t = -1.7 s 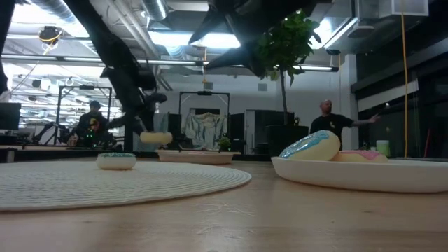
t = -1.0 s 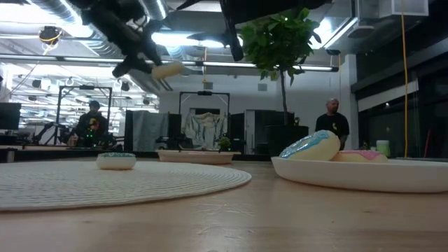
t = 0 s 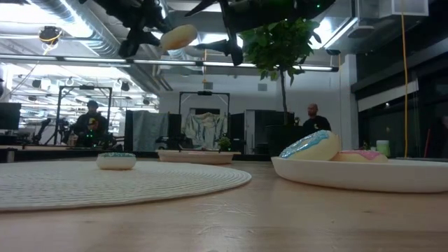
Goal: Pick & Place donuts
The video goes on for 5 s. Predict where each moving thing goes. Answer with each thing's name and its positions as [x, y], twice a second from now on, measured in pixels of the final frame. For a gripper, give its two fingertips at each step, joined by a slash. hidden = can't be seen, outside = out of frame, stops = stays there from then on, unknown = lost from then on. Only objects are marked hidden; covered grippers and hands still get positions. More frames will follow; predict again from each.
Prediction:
chocolate sprinkled donut: [178, 37] [181, 33] [183, 30] [181, 27] [175, 21] [171, 15] [202, 10] [251, 11] [307, 57] [362, 102] [407, 141]
robot's left gripper: [171, 49]/[175, 41] [176, 42]/[180, 34] [176, 42]/[181, 32] [175, 40]/[182, 22] [164, 36]/[171, 17] [164, 37]/[171, 18] [164, 37]/[172, 18] [165, 37]/[172, 18] [165, 33]/[172, 13] stops
robot's right gripper: [187, 15]/[196, 45] [187, 17]/[194, 41] [188, 18]/[192, 33] [187, 17]/[190, 31] [181, 8]/[185, 23] outside/[180, 18] outside/[217, 8] outside [344, 23]/[353, 48] [389, 86]/[400, 109] [402, 120]/[415, 140]

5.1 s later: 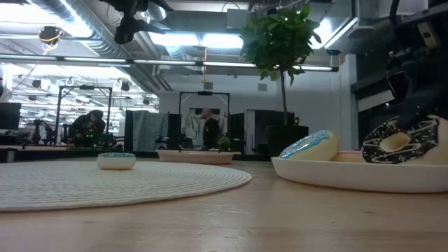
robot's left gripper: [165, 33]/[172, 13] [165, 34]/[172, 14] [165, 34]/[172, 14] [165, 34]/[172, 14] [157, 42]/[164, 23] [155, 63]/[157, 45] [135, 119]/[131, 111] [121, 143]/[108, 137] [128, 150]/[114, 147] [118, 170]/[102, 170] [122, 166]/[107, 164]
robot's right gripper: [404, 123]/[417, 143] [408, 130]/[434, 162] [401, 135]/[431, 166] [390, 114]/[414, 142] [355, 88]/[380, 109] [330, 73]/[355, 95] [327, 70]/[351, 91] stops

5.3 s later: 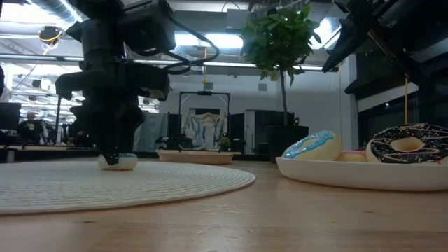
small teal frosted donut: [118, 162] [119, 162] [131, 153] [154, 140] [173, 133] [172, 147] [173, 153] hidden hidden hidden hidden
robot's left gripper: [126, 164]/[113, 163] [126, 164]/[116, 164] [135, 157]/[131, 155] [174, 130]/[178, 128] [169, 133]/[177, 131] [170, 149]/[179, 146] [172, 148]/[183, 145] [169, 128]/[178, 122] [159, 101]/[161, 91] [129, 86]/[121, 73] [61, 71]/[26, 47]

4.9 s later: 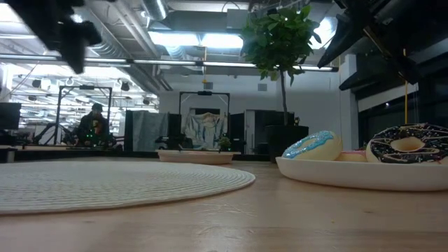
small light blue frosted donut: hidden hidden hidden hidden hidden hidden hidden [19, 126] [101, 116] [150, 118] [183, 125]
robot's left gripper: [80, 73]/[56, 52] outside outside outside outside outside outside [4, 149]/outside [111, 123]/[110, 114] [151, 128]/[158, 122] [185, 123]/[192, 120]

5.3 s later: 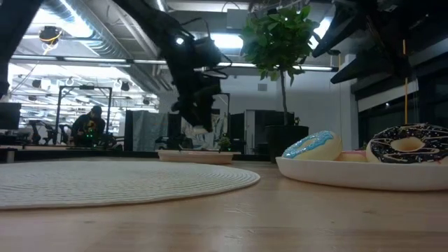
small light blue frosted donut: [202, 129] [211, 144] [216, 150] hidden hidden hidden hidden hidden hidden hidden hidden
robot's left gripper: [202, 133]/[209, 131] [210, 146]/[218, 144] [209, 148]/[220, 145] [205, 146]/[214, 143] [251, 110]/[258, 100] [230, 22]/outside outside [125, 1]/outside outside [101, 4]/outside [103, 14]/outside
robot's right gripper: [315, 53]/[334, 79] [313, 51]/[332, 77] [313, 51]/[332, 77] [314, 53]/[333, 78] [320, 58]/[337, 82] [295, 35]/[309, 60] outside/[301, 25] outside/[318, 19] [336, 3]/[331, 32] [356, 24]/[346, 52] [364, 49]/[355, 74]

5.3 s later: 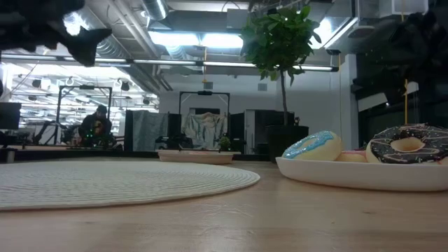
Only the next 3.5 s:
robot's left gripper: [110, 30]/[84, 4] [117, 46]/[95, 24] stops
robot's right gripper: [367, 59]/[357, 81] [370, 73]/[360, 91] [365, 83]/[359, 96] stops

